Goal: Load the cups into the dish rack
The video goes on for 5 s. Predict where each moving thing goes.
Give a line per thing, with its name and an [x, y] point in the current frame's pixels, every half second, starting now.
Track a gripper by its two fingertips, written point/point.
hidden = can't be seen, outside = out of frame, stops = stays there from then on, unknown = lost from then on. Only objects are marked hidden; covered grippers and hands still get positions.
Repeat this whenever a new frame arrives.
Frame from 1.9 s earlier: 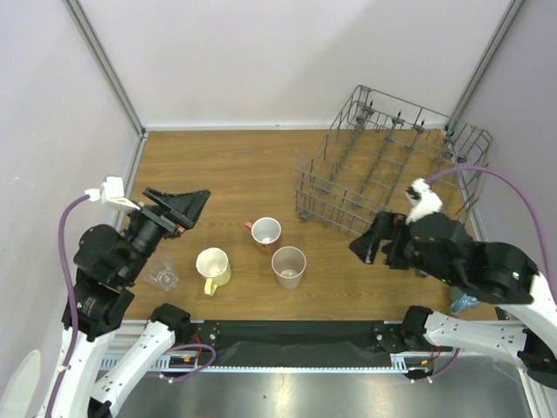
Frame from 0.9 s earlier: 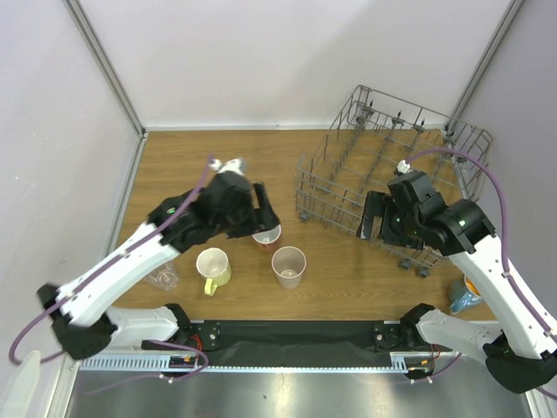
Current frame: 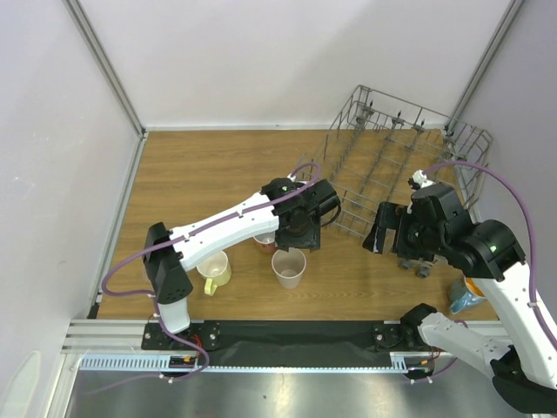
beige tumbler: [289, 266] [289, 266] [288, 267] [291, 252] [297, 232] [315, 193] [321, 182] [325, 175] [326, 176] [328, 183] [329, 201]
robot's left gripper: [289, 249]/[310, 249] [291, 256]/[312, 253] [293, 264]/[306, 262] [298, 258]/[299, 258] [298, 232]/[299, 232] [303, 197]/[303, 197] [308, 179]/[307, 179] [310, 180]/[309, 180] [312, 182]/[311, 182] [315, 186]/[314, 186] [316, 206]/[316, 206]
robot's right gripper: [365, 243]/[398, 249] [367, 245]/[400, 250] [370, 245]/[403, 249] [368, 243]/[401, 247] [354, 227]/[383, 232] [352, 186]/[363, 190] [340, 173]/[346, 178] [343, 166]/[347, 170] [339, 163]/[343, 168] [340, 169]/[347, 172] [338, 191]/[346, 192]

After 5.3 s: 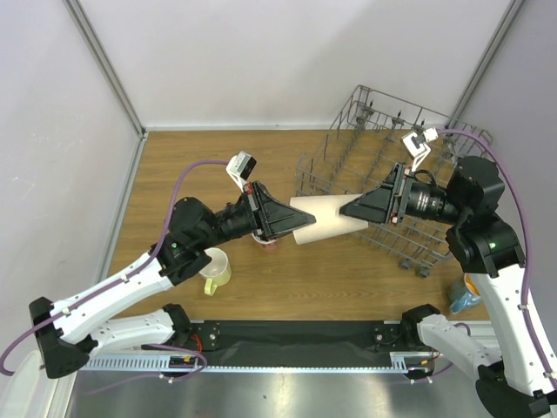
beige tumbler: [328, 218] [331, 218] [343, 190] [370, 175] [411, 182] [408, 205] [405, 227] [401, 231] stops
robot's left gripper: [315, 217]/[314, 216] [315, 220]/[315, 220] [290, 215]/[293, 205] [244, 224]/[264, 224] [220, 220]/[245, 224] [214, 216]/[242, 219] [210, 213]/[239, 215] [206, 213]/[235, 215] [204, 215]/[232, 215] [203, 215]/[231, 215] [208, 213]/[237, 212]
robot's right gripper: [340, 209]/[344, 208] [339, 217]/[341, 217] [340, 202]/[348, 206] [381, 139]/[403, 153] [408, 166]/[431, 180] [404, 205]/[428, 217] [400, 214]/[423, 226] [397, 216]/[419, 228] [395, 221]/[417, 232] [394, 223]/[416, 234] [390, 218]/[419, 233]

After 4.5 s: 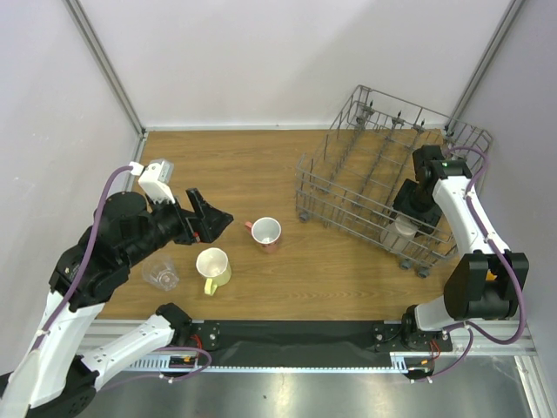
clear glass cup: [161, 273] [161, 273] [161, 273] [161, 273] [161, 273] [161, 273] [162, 273] [166, 259] [170, 234] [203, 209] [234, 198]
robot's left gripper: [203, 215]/[231, 215] [208, 213]/[237, 212] [212, 211]/[240, 210] [224, 220]/[248, 216] [192, 236]/[215, 224] [153, 267]/[167, 254] [157, 267]/[169, 255] [165, 265]/[166, 264] [165, 230]/[165, 230] [205, 203]/[205, 203] [222, 194]/[222, 194]
robot's right gripper: [394, 223]/[416, 234] [390, 218]/[419, 233] [401, 189]/[431, 205] [369, 163]/[392, 174] [338, 197]/[359, 204] [339, 200]/[360, 206] [342, 197]/[363, 201] [344, 198]/[366, 200] [340, 197]/[362, 200] [327, 198]/[348, 202] [299, 205]/[308, 205]

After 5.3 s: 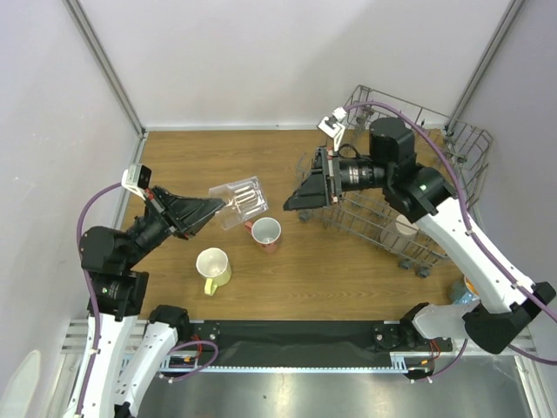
clear glass cup: [238, 202] [241, 203] [242, 205] [243, 208] [244, 207] [263, 190] [328, 152] [374, 169] [371, 188] [364, 202] [363, 211]
robot's left gripper: [223, 198]/[223, 198] [226, 198]/[226, 198] [227, 199]/[227, 199] [229, 201]/[229, 201] [229, 200]/[229, 200] [239, 222]/[233, 201] [232, 227]/[236, 203] [227, 223]/[233, 198] stops
robot's right gripper: [284, 206]/[290, 205] [262, 205]/[269, 206] [255, 202]/[262, 202] [250, 201]/[258, 201] [249, 201]/[255, 201] [262, 186]/[274, 188] [324, 139]/[346, 147] [368, 159]/[392, 169] [362, 182]/[385, 191] [354, 198]/[377, 207] [354, 207]/[376, 216]

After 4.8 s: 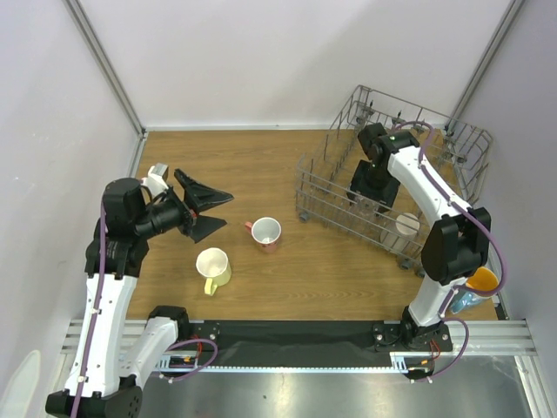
robot's left gripper: [225, 220]/[231, 196] [226, 223]/[232, 199] [226, 223]/[231, 198] [226, 223]/[231, 198] [225, 224]/[231, 199] [234, 231]/[246, 207] [244, 225]/[265, 204] [237, 229]/[264, 217] [236, 231]/[262, 223] [247, 238]/[268, 232] [256, 240]/[262, 239]
robot's right gripper: [354, 205]/[376, 214] [354, 212]/[375, 220] [353, 212]/[375, 221] [352, 213]/[376, 222] [352, 196]/[381, 208] [372, 173]/[402, 186] [365, 181]/[394, 196] [369, 194]/[398, 211] [370, 197]/[398, 215] stops

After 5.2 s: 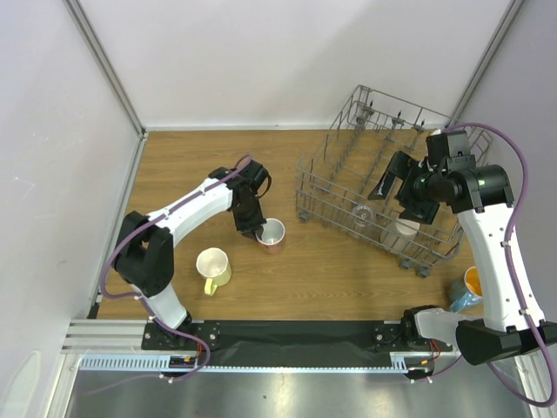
pink floral mug: [270, 235] [274, 231] [278, 226] [273, 201] [281, 175] [281, 166] [283, 166] [285, 167] [284, 168] [294, 166] [313, 159]
robot's left gripper: [258, 239]/[260, 239] [256, 234]/[256, 234] [265, 229]/[265, 229] [253, 207]/[253, 207] [264, 183]/[264, 183] [266, 176]/[266, 176] [268, 176]/[268, 176] [270, 177]/[270, 177] [270, 177]/[270, 177] [272, 189]/[270, 172] [256, 199]/[256, 179]
robot's right gripper: [371, 197]/[400, 214] [368, 196]/[397, 214] [351, 193]/[375, 210] [330, 172]/[342, 187] [299, 166]/[307, 179] [296, 154]/[300, 168] [289, 151]/[291, 165] [282, 156]/[284, 170] [279, 161]/[281, 173] [283, 162]/[288, 175] [322, 147]/[332, 162]

